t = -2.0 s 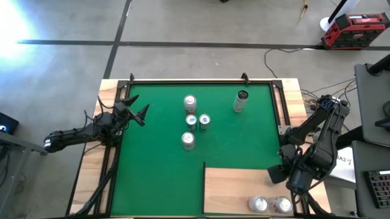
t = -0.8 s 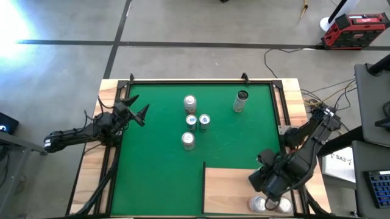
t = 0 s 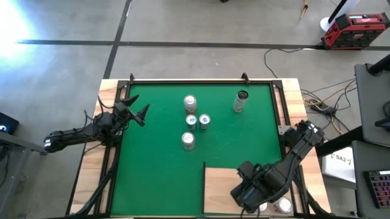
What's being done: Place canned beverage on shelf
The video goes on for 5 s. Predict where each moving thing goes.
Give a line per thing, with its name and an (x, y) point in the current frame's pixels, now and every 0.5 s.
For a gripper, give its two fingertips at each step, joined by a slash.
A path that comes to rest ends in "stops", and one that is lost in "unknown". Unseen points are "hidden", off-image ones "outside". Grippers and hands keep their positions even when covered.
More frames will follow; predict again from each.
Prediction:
robot's right gripper: (243, 190)/(253, 183) (240, 194)/(250, 187) (239, 193)/(250, 188) (238, 193)/(250, 187) (238, 195)/(249, 189) (237, 201)/(250, 192) (239, 206)/(252, 195) (237, 201)/(253, 197) (232, 192)/(249, 194) (235, 191)/(252, 192) (234, 195)/(247, 194)

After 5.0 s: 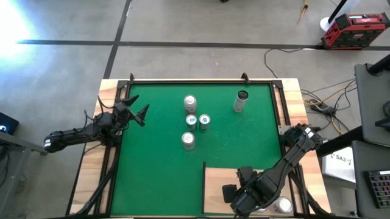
robot's right gripper: (234, 195)/(247, 194) (234, 197)/(246, 198) (234, 201)/(247, 203) (235, 203)/(248, 205) (233, 203)/(250, 204) (232, 205)/(249, 201) (234, 208)/(250, 201) (234, 210)/(248, 203) stops

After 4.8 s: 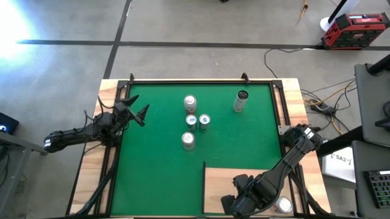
robot's right gripper: (234, 208)/(247, 205) (231, 208)/(248, 205) (229, 196)/(247, 194) (230, 173)/(247, 172) (240, 147)/(253, 142) (249, 143)/(255, 136) (253, 142)/(254, 135) (237, 137)/(244, 131) (223, 135)/(234, 128) (211, 118)/(223, 115) (203, 118)/(213, 111)

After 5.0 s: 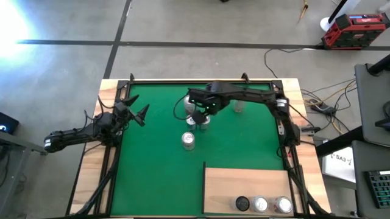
robot's right gripper: (202, 117)/(212, 111) (204, 117)/(213, 109) (206, 128)/(209, 117) (204, 128)/(207, 115) (203, 129)/(205, 116) (203, 128)/(205, 115) (202, 125)/(205, 111) (203, 126)/(206, 112) (203, 126)/(206, 113) (201, 127)/(204, 114) (202, 126)/(205, 117)

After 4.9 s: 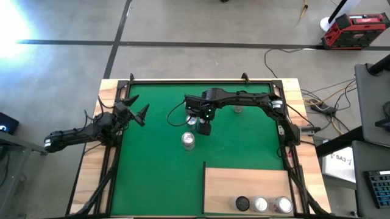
slim can with blue tab: (204, 122) (206, 127) (209, 134) (220, 157) (224, 172) (223, 177) (220, 179) (219, 181) hidden hidden hidden
robot's right gripper: (202, 127)/(205, 117) (204, 129)/(207, 121) (211, 141)/(212, 133) (222, 159)/(221, 149) (230, 177)/(226, 166) (230, 180)/(224, 169) (226, 183)/(221, 172) (223, 182)/(219, 171) (222, 185)/(219, 173) (224, 194)/(220, 182) (224, 201)/(219, 189)

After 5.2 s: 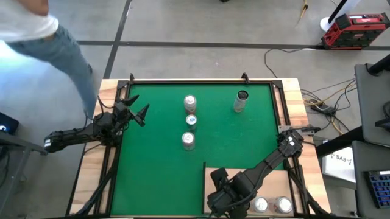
robot's right gripper: (224, 203)/(219, 191) (222, 206)/(217, 193) (221, 207)/(216, 193) (221, 207)/(217, 193) (218, 206)/(219, 191) (217, 204)/(222, 192) (215, 203)/(224, 193) (212, 203)/(223, 195) (209, 198)/(220, 191) (210, 195)/(219, 190) (213, 200)/(221, 193)

